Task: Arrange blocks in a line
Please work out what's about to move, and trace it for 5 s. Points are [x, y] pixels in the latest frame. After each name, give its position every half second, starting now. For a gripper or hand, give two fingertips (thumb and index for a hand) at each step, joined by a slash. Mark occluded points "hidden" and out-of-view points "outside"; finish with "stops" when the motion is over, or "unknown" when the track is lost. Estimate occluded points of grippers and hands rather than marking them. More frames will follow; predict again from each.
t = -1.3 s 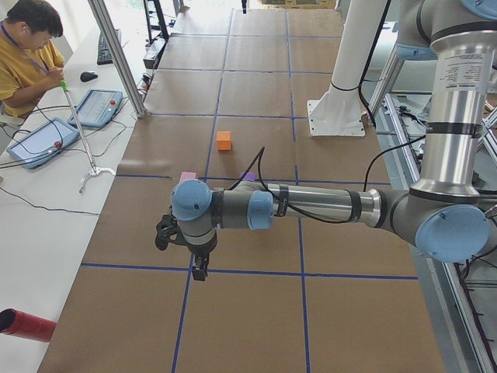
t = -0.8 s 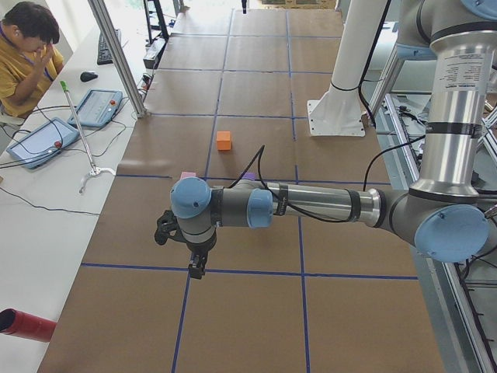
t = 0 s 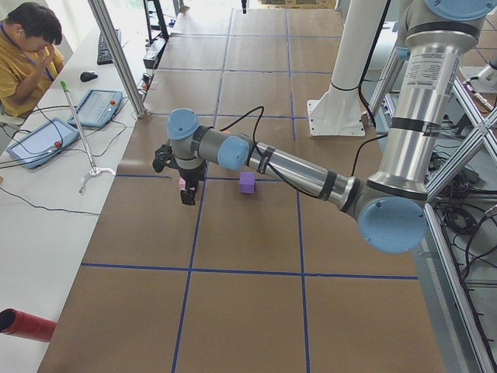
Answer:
orange block: hidden hidden hidden [224, 141] [224, 141] [224, 141] [224, 141] [222, 140] [219, 138] [216, 139] [214, 160]
black robot gripper: [188, 204]/[190, 195] [199, 178]/[201, 170] [209, 152]/[212, 146] [218, 136]/[220, 130] [221, 139]/[222, 133] [223, 143]/[223, 137] [222, 146]/[223, 140] [220, 146]/[221, 140] [217, 144]/[218, 137] [213, 145]/[215, 138] [212, 166]/[213, 160]
human hand on the left: [46, 54]/[50, 47] [39, 53]/[43, 45] [33, 51]/[36, 44] [28, 50]/[32, 43] stops
human hand on the right: [51, 53]/[52, 46] [45, 51]/[46, 44] [40, 50]/[40, 43] [35, 49]/[36, 42] stops

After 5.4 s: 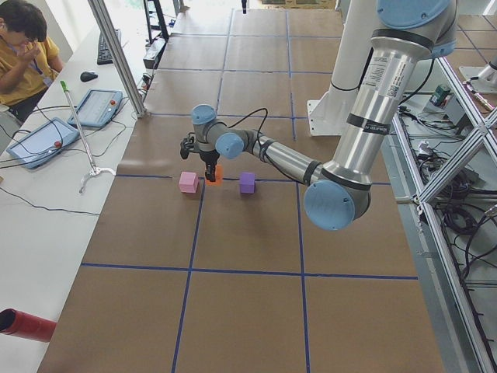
black robot gripper: [210, 181]/[212, 175] [211, 185]/[212, 179] [212, 187]/[213, 181] [213, 187]/[214, 181] [214, 187]/[215, 181] [214, 188]/[216, 181] [214, 189]/[216, 181] [212, 184]/[214, 176] [205, 187]/[207, 179] [193, 198]/[196, 190] [182, 209]/[185, 201]
human hand on the left: [28, 51]/[33, 44] [34, 52]/[39, 51] [42, 54]/[47, 58] [52, 59]/[58, 63] [61, 63]/[66, 67] stops

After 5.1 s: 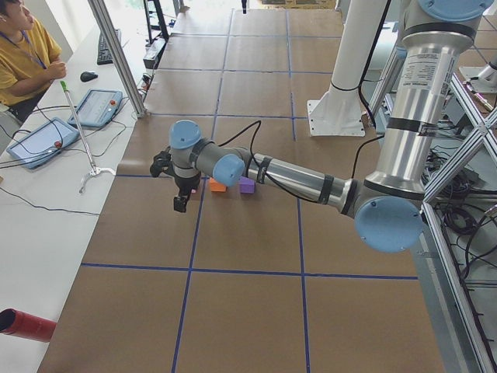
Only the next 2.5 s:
black robot gripper: [179, 211]/[183, 203] [174, 247]/[179, 238] [171, 278]/[175, 269] [175, 279]/[180, 270] stops

